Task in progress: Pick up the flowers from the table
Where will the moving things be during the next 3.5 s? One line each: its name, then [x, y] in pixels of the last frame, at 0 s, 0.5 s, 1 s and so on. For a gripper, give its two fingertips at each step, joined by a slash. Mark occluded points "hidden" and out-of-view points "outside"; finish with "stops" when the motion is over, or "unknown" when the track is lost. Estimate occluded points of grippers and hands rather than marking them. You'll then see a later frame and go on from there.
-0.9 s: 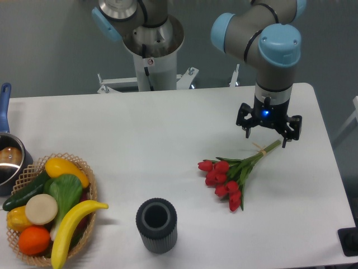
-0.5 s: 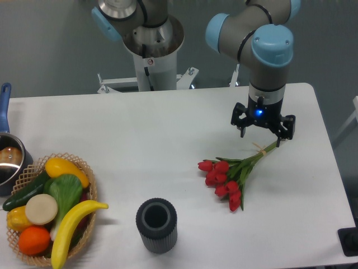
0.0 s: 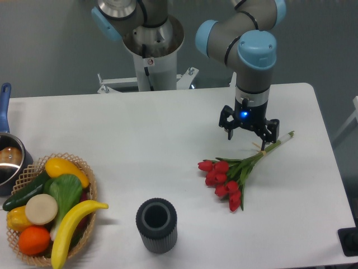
bunch of red tulips: [236, 171] [236, 171] [236, 171] [235, 171] [236, 169] [241, 165] [258, 160] [270, 146]
gripper: [263, 147]/[232, 139] [253, 152]/[228, 136] [247, 171]/[223, 154] [248, 175]/[225, 158] [236, 171]/[233, 169] [243, 165]/[243, 165] [265, 158]/[265, 158] [278, 132]/[278, 132]

